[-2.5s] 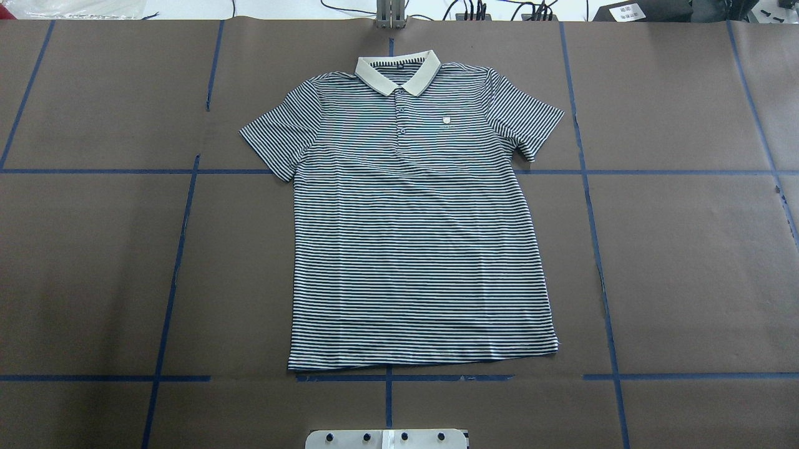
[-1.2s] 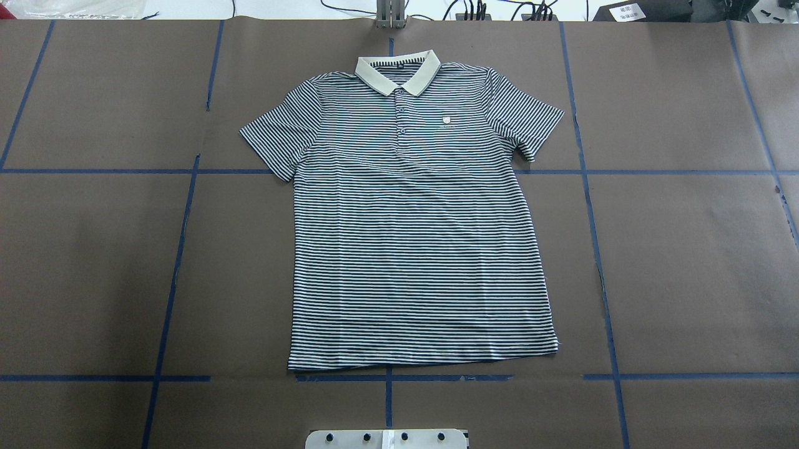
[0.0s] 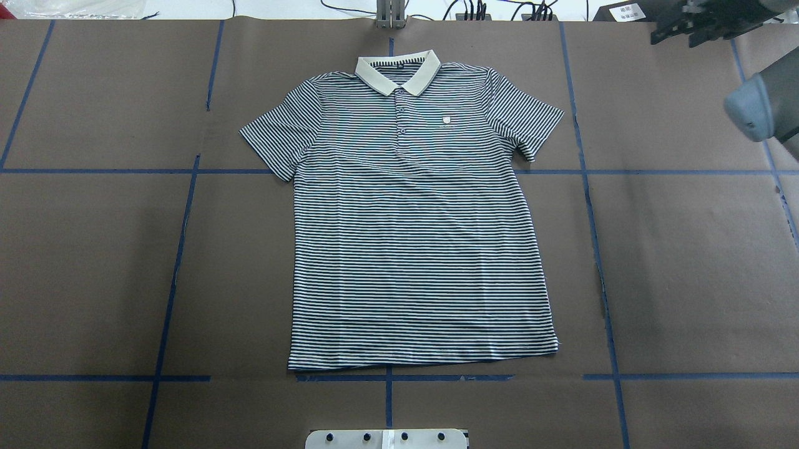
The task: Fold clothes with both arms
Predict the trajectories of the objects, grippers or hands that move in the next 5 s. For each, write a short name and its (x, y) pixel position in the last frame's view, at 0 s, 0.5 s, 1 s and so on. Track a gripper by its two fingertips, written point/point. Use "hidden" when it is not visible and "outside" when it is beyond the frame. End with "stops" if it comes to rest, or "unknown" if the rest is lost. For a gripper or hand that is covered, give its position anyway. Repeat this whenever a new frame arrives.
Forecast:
robot's right gripper: (650, 40)/(689, 43) (572, 74)/(597, 77) (554, 89)/(579, 91) (547, 101)/(570, 101) (548, 112)/(570, 112) (551, 113)/(568, 113) (557, 112)/(557, 112) (539, 101)/(539, 101) (473, 96)/(473, 96) (449, 94)/(449, 94) (448, 93)/(448, 94)

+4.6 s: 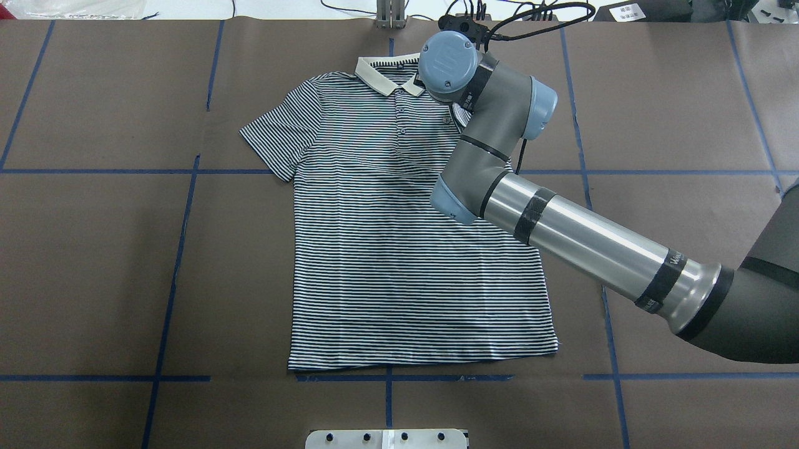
robot's left gripper: outside outside outside (13, 30)/(49, 52) (143, 72)/(180, 76) (206, 101)/(234, 98) (227, 120)/(253, 117) (235, 132)/(260, 131) (237, 133)/(261, 132) (239, 133)/(259, 133) (256, 128)/(257, 128)
robot's right gripper: (448, 94)/(448, 94) (447, 93)/(449, 93) (441, 56)/(477, 63) (530, 26)/(576, 26) (623, 29)/(666, 28) (633, 33)/(676, 31) stops

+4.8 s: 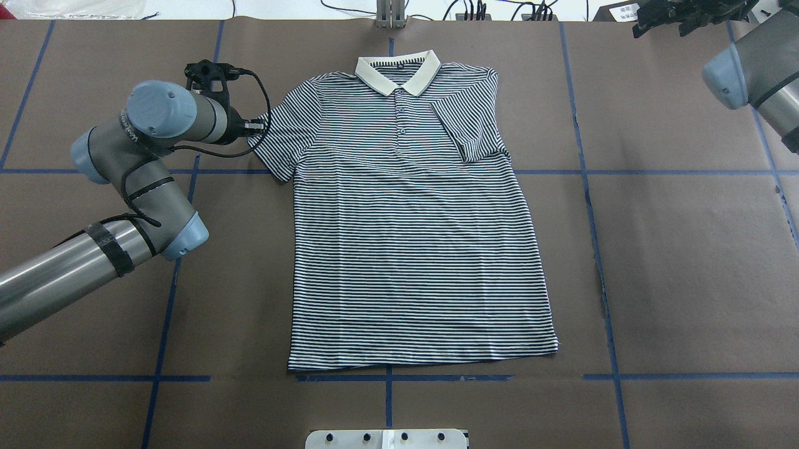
robot's left gripper: (251, 131)/(253, 131) (276, 115)/(277, 115) (327, 110)/(328, 110) (345, 115)/(349, 115) (327, 116)/(366, 119) (298, 154)/(346, 160) (293, 252)/(342, 254) (296, 330)/(338, 328) (287, 349)/(314, 348) (285, 355)/(310, 354) (289, 357)/(310, 357)
robot's right gripper: (636, 33)/(679, 32) (636, 34)/(679, 32) (635, 34)/(678, 32) (631, 37)/(674, 36) (598, 40)/(641, 43) (563, 124)/(608, 136) (554, 255)/(601, 271) (538, 289)/(585, 304) stops

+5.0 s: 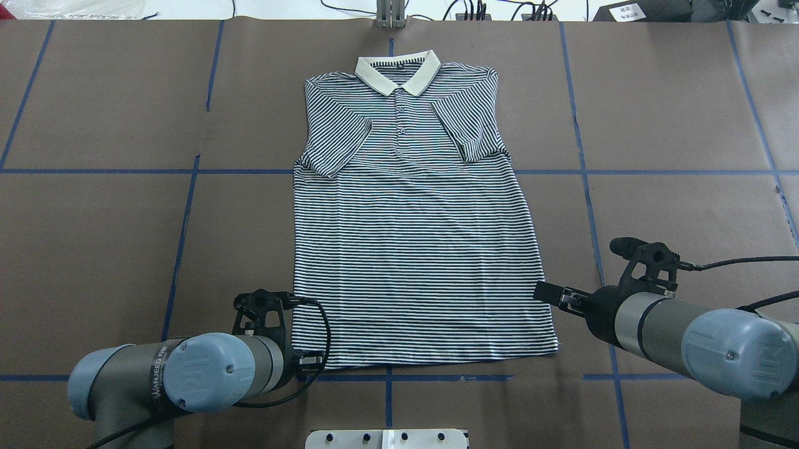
striped polo shirt: (415, 222) (415, 222) (415, 222) (415, 222) (415, 222) (415, 222) (415, 222) (415, 222) (415, 222) (413, 223) (407, 240)
robot's left gripper: (288, 357)/(310, 357) (292, 360)/(307, 359) (298, 360)/(299, 360) (297, 359)/(298, 359) (297, 354)/(297, 354) (297, 352)/(298, 352) (297, 350)/(298, 350) (297, 349)/(298, 349) (297, 349)/(298, 349) (293, 342)/(293, 342) (259, 351)/(260, 351)
robot's right gripper: (538, 290)/(584, 305) (538, 290)/(584, 305) (538, 290)/(584, 305) (538, 293)/(584, 307) (537, 313)/(575, 322) (535, 325)/(568, 333) (532, 329)/(559, 335) (534, 330)/(557, 335) (545, 332)/(547, 333) (547, 330)/(548, 330) (562, 335)/(563, 335)

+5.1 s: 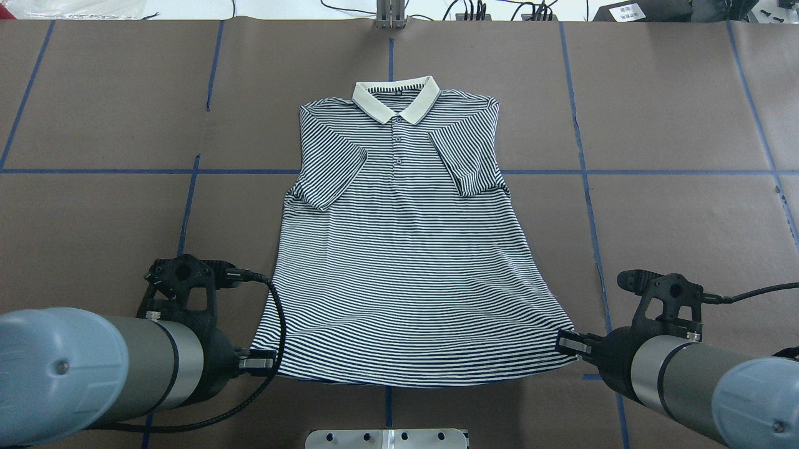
striped polo shirt: (406, 252) (407, 254) (402, 204) (409, 188) (404, 184) stops
robot's left gripper: (252, 356)/(253, 356) (246, 336)/(248, 336) (259, 231)/(261, 232) (281, 162)/(282, 162) (287, 123)/(288, 123) (289, 114)/(289, 114) (278, 116)/(291, 119) (257, 129)/(297, 140) (253, 193)/(294, 198) (278, 232)/(295, 232) (284, 242)/(299, 242)
robot's right gripper: (568, 338)/(569, 338) (580, 336)/(581, 336) (536, 221)/(536, 221) (542, 132)/(543, 132) (508, 105)/(509, 105) (502, 110)/(503, 110) (493, 122)/(505, 126) (513, 90)/(555, 94) (515, 83)/(559, 87) stops

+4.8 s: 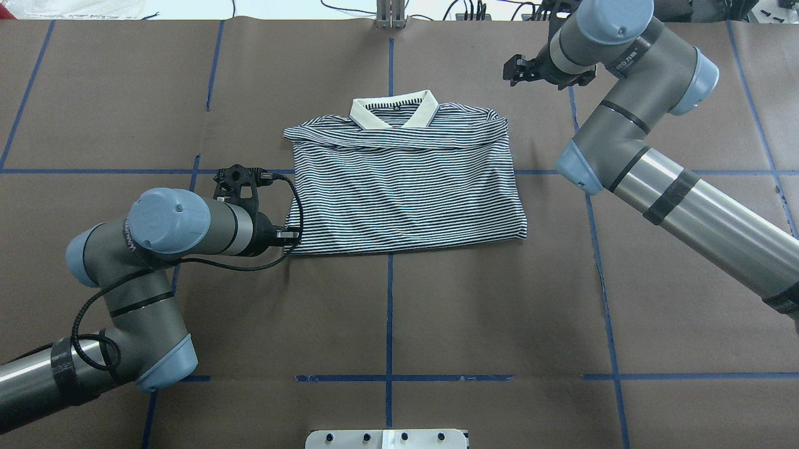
striped polo shirt: (403, 181) (403, 181) (378, 175) (348, 166) (321, 151) (313, 145) stops
robot's left gripper: (282, 239)/(298, 239) (291, 244)/(295, 245) (275, 223)/(275, 223) (209, 137)/(210, 137) (210, 71)/(211, 71) (174, 37)/(201, 47) (160, 29)/(202, 46) stops
robot's right gripper: (514, 82)/(557, 85) (515, 83)/(559, 86) (515, 82)/(559, 86) (515, 83)/(558, 86) (513, 81)/(557, 85) (468, 81)/(509, 92) (406, 102)/(432, 114) (392, 139)/(424, 152) (396, 157)/(424, 168) (403, 163)/(428, 173) (400, 178)/(425, 187)

